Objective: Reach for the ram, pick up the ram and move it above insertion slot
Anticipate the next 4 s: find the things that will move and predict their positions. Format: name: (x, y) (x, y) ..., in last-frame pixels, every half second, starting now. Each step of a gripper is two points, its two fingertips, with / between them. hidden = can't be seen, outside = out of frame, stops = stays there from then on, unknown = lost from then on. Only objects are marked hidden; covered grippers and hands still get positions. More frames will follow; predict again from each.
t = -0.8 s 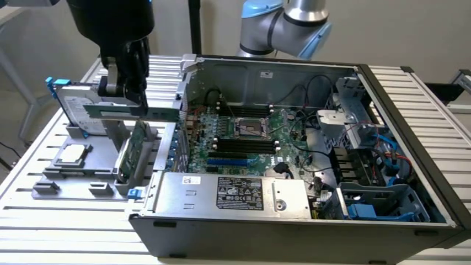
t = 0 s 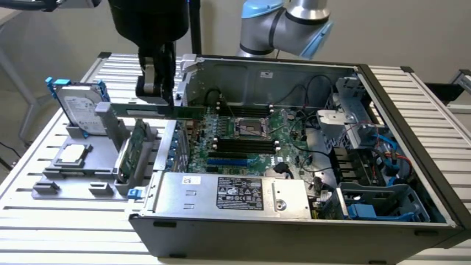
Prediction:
green RAM stick: (158, 112) (173, 110) (189, 109) (204, 107) (213, 102) (220, 98) (227, 94) (236, 92) (243, 92)
gripper: (170, 109)/(170, 111) (186, 108)/(186, 110) (202, 107)/(202, 109) (216, 105)/(216, 107) (225, 101)/(225, 103) (232, 97)/(232, 98) (238, 92)/(238, 93) (246, 90)/(246, 91) (254, 91)/(254, 92)

